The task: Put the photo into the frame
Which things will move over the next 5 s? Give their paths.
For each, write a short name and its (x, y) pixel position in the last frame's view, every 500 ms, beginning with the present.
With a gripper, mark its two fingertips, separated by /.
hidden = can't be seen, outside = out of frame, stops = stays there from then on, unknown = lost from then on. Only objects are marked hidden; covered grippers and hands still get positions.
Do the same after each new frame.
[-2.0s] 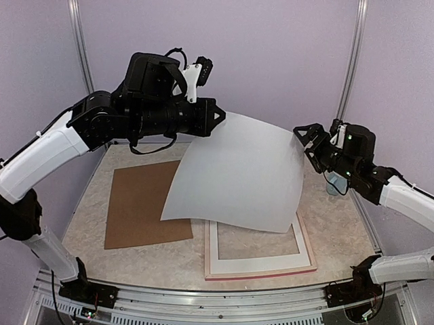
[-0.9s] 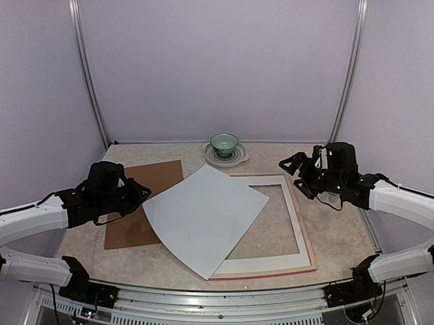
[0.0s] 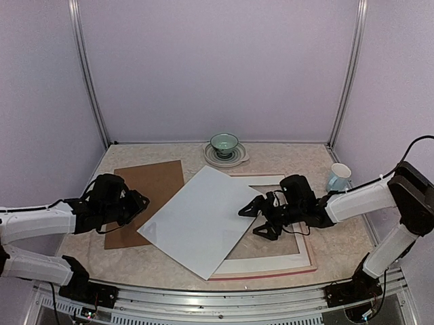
white photo sheet: (204, 217) (204, 217) (204, 217) (202, 215) (199, 213) (202, 212) (222, 213) (235, 219) (243, 218) (249, 219) (254, 220)
robot's left gripper: (139, 208)/(148, 200) (148, 212)/(157, 205) (150, 214)/(159, 207) (151, 216)/(160, 210) (151, 216)/(160, 210) (153, 215)/(161, 208) (154, 207)/(162, 200) (154, 208)/(163, 201) (157, 210)/(165, 203) (160, 214)/(169, 208) (162, 212)/(170, 206)
robot's right gripper: (239, 213)/(253, 231) (232, 221)/(245, 240) (227, 218)/(238, 237) (229, 215)/(235, 228) (232, 223)/(232, 224) (237, 213)/(237, 213) (263, 210)/(263, 210) (279, 217)/(279, 217) (285, 212)/(285, 212) (292, 213)/(292, 213) (296, 213)/(296, 213)

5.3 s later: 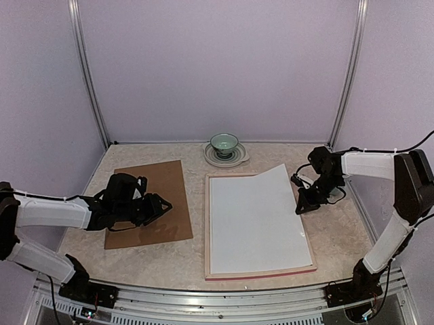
white photo sheet: (256, 220) (256, 220) (254, 221) (254, 221) (254, 221) (254, 221) (252, 221) (249, 220) (245, 219) stops
wooden picture frame: (254, 223) (254, 223) (254, 223) (254, 223) (254, 223) (254, 223) (252, 223) (249, 222) (245, 220) stops
robot's left gripper: (162, 212)/(171, 206) (164, 214)/(173, 209) (165, 215)/(174, 210) (165, 216)/(174, 210) (165, 215)/(175, 208) (151, 204)/(168, 191) (144, 205)/(162, 192) (119, 203)/(137, 188) (108, 202)/(125, 186) (105, 201)/(123, 186) (103, 203)/(120, 187)
robot's right gripper: (298, 212)/(298, 212) (295, 209)/(296, 209) (293, 212)/(294, 212) (293, 215)/(297, 214) (292, 209)/(311, 204) (291, 204)/(312, 201) (285, 218)/(306, 215) (272, 218)/(293, 215) (268, 189)/(291, 185) (211, 161)/(240, 153) (165, 161)/(190, 157)

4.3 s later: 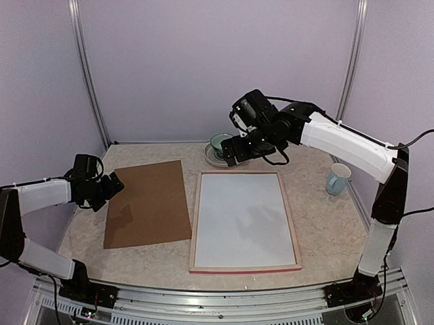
brown backing board: (148, 203) (148, 203) (148, 203) (148, 203) (148, 203) (149, 202) (150, 198) (149, 190) (149, 183) (149, 183) (147, 195)
robot's left gripper: (105, 200)/(123, 185) (103, 201)/(120, 185) (102, 207)/(120, 192) (102, 206)/(120, 192) (107, 204)/(124, 190) (109, 204)/(126, 189) (109, 195)/(124, 180) (109, 177)/(120, 159) (112, 163)/(120, 144) (125, 154)/(130, 135) (126, 160)/(134, 140)
robot's right gripper: (225, 157)/(254, 149) (181, 157)/(207, 152) (166, 190)/(192, 186) (162, 206)/(187, 204) (162, 206)/(187, 207) (164, 204)/(188, 207) (165, 203)/(189, 206) (164, 202)/(188, 206) (164, 202)/(188, 206) (161, 201)/(184, 205) (158, 204)/(181, 207)

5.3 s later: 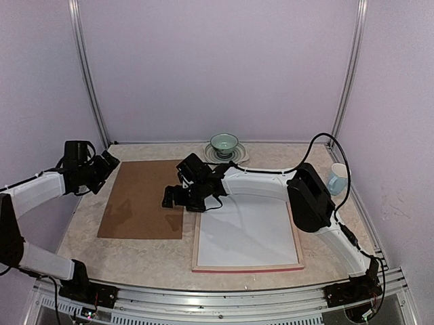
brown backing board: (146, 198) (146, 198) (146, 198) (146, 197) (146, 196) (146, 196) (141, 185) (142, 185) (138, 175) (136, 173) (136, 170)
robot's left gripper: (104, 180)/(118, 161) (107, 203)/(123, 186) (102, 208)/(120, 194) (104, 205)/(122, 192) (105, 205)/(123, 192) (106, 205)/(124, 192) (112, 205)/(127, 189) (124, 195)/(135, 177) (127, 192)/(135, 173) (129, 186)/(134, 166) (131, 184)/(135, 163)
robot's right gripper: (163, 205)/(186, 208) (164, 201)/(187, 209) (163, 197)/(186, 207) (160, 198)/(182, 208) (162, 193)/(181, 207) (164, 192)/(180, 206) (160, 163)/(168, 178) (157, 164)/(162, 179) (148, 148)/(149, 161) (141, 141)/(142, 153) (134, 140)/(134, 151)

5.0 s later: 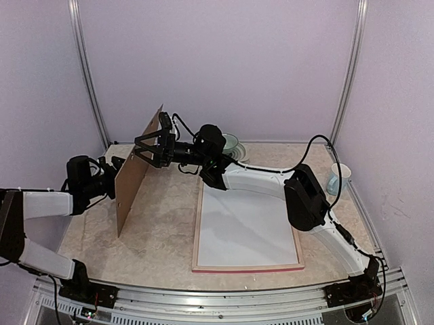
brown backing board: (136, 170) (141, 169) (149, 169) (157, 170) (163, 172) (166, 173) (167, 175) (161, 178) (155, 182) (168, 206) (171, 211)
robot's left gripper: (132, 183)/(135, 162) (138, 180)/(141, 159) (145, 176)/(147, 154) (155, 175)/(157, 153) (163, 173)/(164, 151) (165, 174)/(166, 152) (165, 174)/(167, 151) (156, 180)/(159, 157) (151, 177)/(154, 154) (156, 186)/(161, 164) (136, 189)/(145, 168)
robot's right gripper: (134, 140)/(134, 152) (134, 148)/(135, 159) (143, 154)/(146, 165) (154, 151)/(159, 162) (159, 146)/(164, 157) (160, 146)/(166, 157) (160, 147)/(167, 157) (155, 158)/(162, 167) (150, 145)/(156, 153) (147, 151)/(154, 159) (183, 178)/(198, 189)

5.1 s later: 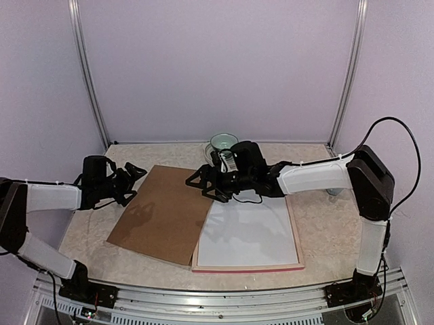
brown backing board: (171, 211) (171, 211) (171, 211) (171, 211) (173, 211) (173, 210) (173, 209) (172, 208) (170, 197) (174, 193) (180, 193)
robot's left gripper: (136, 192)/(145, 171) (130, 198)/(143, 180) (124, 203)/(141, 188) (127, 201)/(143, 187) (132, 201)/(149, 187) (132, 201)/(149, 187) (132, 201)/(149, 186) (132, 201)/(149, 186) (137, 203)/(153, 187) (148, 213)/(163, 196) (158, 214)/(173, 196)
robot's right gripper: (186, 182)/(201, 193) (193, 194)/(210, 207) (194, 198)/(212, 213) (189, 196)/(207, 210) (195, 197)/(214, 212) (197, 195)/(216, 210) (194, 196)/(213, 211) (189, 190)/(206, 206) (171, 160)/(185, 177) (174, 160)/(189, 177) (181, 152)/(196, 169)

